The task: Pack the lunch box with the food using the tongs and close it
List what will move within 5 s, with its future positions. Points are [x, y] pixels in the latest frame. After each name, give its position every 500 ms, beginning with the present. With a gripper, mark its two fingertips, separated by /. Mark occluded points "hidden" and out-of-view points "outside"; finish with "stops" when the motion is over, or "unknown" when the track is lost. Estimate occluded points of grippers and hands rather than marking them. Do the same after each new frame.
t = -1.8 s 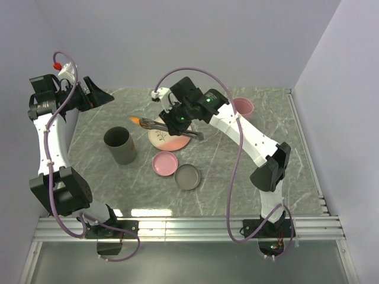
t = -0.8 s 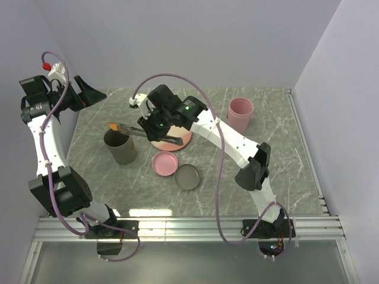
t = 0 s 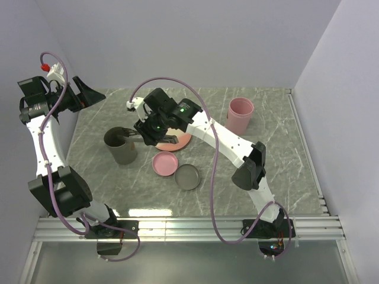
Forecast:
metal tongs: [145, 135] [168, 117] [184, 119] [187, 125] [184, 128] [182, 132] [182, 135] stops
robot's left gripper: [92, 101]/[104, 96] [93, 101]/[105, 96] [93, 101]/[105, 96] [93, 103]/[105, 97] [94, 103]/[106, 98] [95, 105]/[106, 100] [95, 106]/[107, 100] [95, 106]/[107, 100] [95, 106]/[107, 100] [93, 106]/[106, 101] [91, 110]/[106, 109]
robot's right gripper: [146, 144]/[151, 136] [157, 127]/[162, 120] [189, 125]/[195, 119] [189, 127]/[194, 123] [185, 133]/[191, 129] [183, 140]/[190, 134] [184, 145]/[192, 137] [184, 146]/[193, 136] [183, 146]/[193, 135] [180, 132]/[191, 121] [196, 128]/[208, 114]

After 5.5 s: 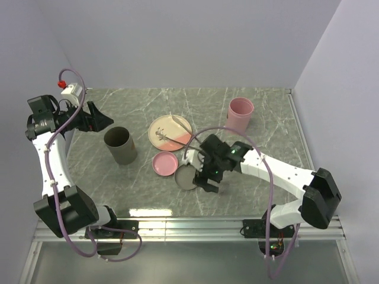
grey round lid: [187, 177] [187, 177] [187, 177] [184, 170] [177, 138] [166, 108] [153, 106] [146, 107] [140, 107] stops
robot's left gripper: [98, 119]/[113, 120] [104, 118]/[118, 123] [104, 116]/[118, 122] [105, 117]/[118, 122] [108, 114]/[119, 115] [113, 105]/[116, 105] [130, 107]/[126, 109] [130, 100]/[126, 101] [132, 99]/[128, 101] [132, 99]/[129, 100] [130, 99]/[130, 99]
robot's right gripper: [206, 190]/[209, 172] [196, 194]/[191, 175] [197, 193]/[192, 183] [192, 187]/[192, 187] [177, 154]/[177, 154] [164, 119]/[164, 119] [148, 121]/[148, 121] [143, 123]/[143, 123] [134, 128]/[134, 128] [130, 125]/[130, 125] [128, 126]/[129, 123]

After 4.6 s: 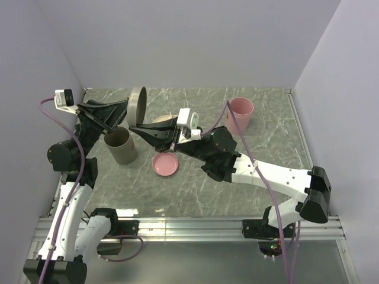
grey round lid: [137, 107] [139, 107] [138, 108] [128, 118] [121, 131] [119, 136] stops
robot's left gripper: [132, 99]/[129, 100] [131, 100]/[131, 100] [131, 94]/[131, 94] [122, 109]/[122, 109] [121, 126]/[121, 126] [117, 130]/[117, 130] [116, 130]/[116, 130] [114, 130]/[115, 130] [116, 130]/[116, 130] stops
robot's right gripper: [129, 125]/[129, 125] [127, 128]/[131, 120] [158, 126]/[171, 103] [198, 121]/[215, 107] [214, 131]/[230, 119] stops

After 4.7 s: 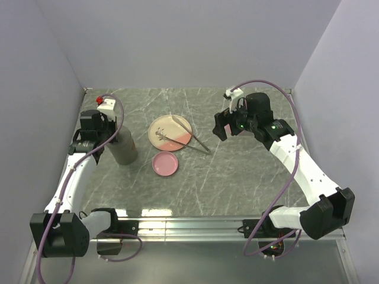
pink round lid: [165, 164] [165, 164] [165, 164] [165, 164] [165, 164] [165, 164] [165, 164] [166, 164] [171, 158] [182, 118] [169, 83]
robot's left gripper: [116, 131]/[116, 131] [117, 132]/[117, 132] [117, 133]/[118, 133] [112, 129]/[124, 131] [119, 126]/[131, 136] [148, 148]/[146, 164] [157, 162]/[150, 171] [158, 166]/[153, 170] [162, 172]/[162, 172] [190, 136]/[190, 136] [172, 92]/[172, 92]
robot's right gripper: [214, 130]/[229, 120] [214, 131]/[229, 120] [214, 131]/[229, 120] [213, 131]/[229, 120] [214, 130]/[229, 120] [219, 133]/[232, 124] [222, 134]/[235, 126] [227, 135]/[239, 127] [228, 135]/[241, 128] [232, 109]/[245, 106] [231, 79]/[237, 81]

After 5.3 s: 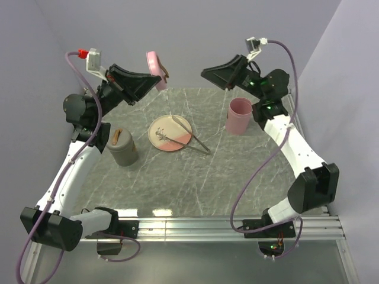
pink round lid: [156, 71] [148, 65] [146, 64] [149, 69] [148, 69] [152, 71] [175, 72] [199, 73] [233, 89] [244, 97] [243, 102]
robot's left gripper: [160, 76]/[160, 76] [149, 64]/[149, 64] [148, 65]/[148, 65] [151, 68]/[151, 68] [151, 68]/[151, 68] [150, 70]/[150, 70] [151, 74]/[152, 74] [151, 81]/[157, 80] [143, 87]/[159, 94] [138, 95]/[155, 103] [138, 96]/[155, 104]
robot's right gripper: [202, 72]/[204, 70] [162, 68]/[161, 67] [157, 71]/[156, 71] [156, 64]/[158, 63] [156, 70]/[156, 69] [155, 71]/[154, 71] [159, 74]/[159, 74] [202, 71]/[202, 71] [239, 87]/[239, 87] [249, 94]/[249, 94] [246, 99]/[246, 99]

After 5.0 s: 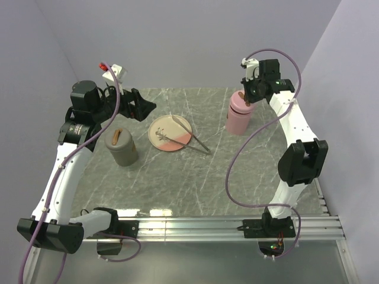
pink round lid: [243, 102] [242, 106] [241, 107] [241, 107] [241, 107] [241, 107] [237, 110] [229, 120] [225, 125] [225, 132] [226, 149]
pink cylindrical container: [239, 116] [239, 116] [239, 116] [239, 116] [239, 116] [239, 116] [235, 120] [227, 130] [224, 134] [224, 141] [224, 157]
robot's left gripper: [138, 96]/[155, 104] [138, 95]/[155, 103] [139, 96]/[156, 104] [139, 96]/[156, 104] [141, 97]/[157, 104] [141, 97]/[157, 101] [137, 102]/[153, 104] [110, 102]/[123, 98] [109, 108]/[120, 102] [107, 109]/[119, 103] [103, 114]/[113, 107]
robot's right gripper: [246, 99]/[246, 99] [244, 102]/[244, 102] [244, 104]/[244, 104] [242, 105]/[244, 105] [246, 94]/[254, 93] [248, 85]/[252, 88] [235, 106]/[236, 109] [224, 117]/[225, 119] [216, 116]/[217, 118] [211, 132]/[211, 134] [214, 148]/[215, 150]

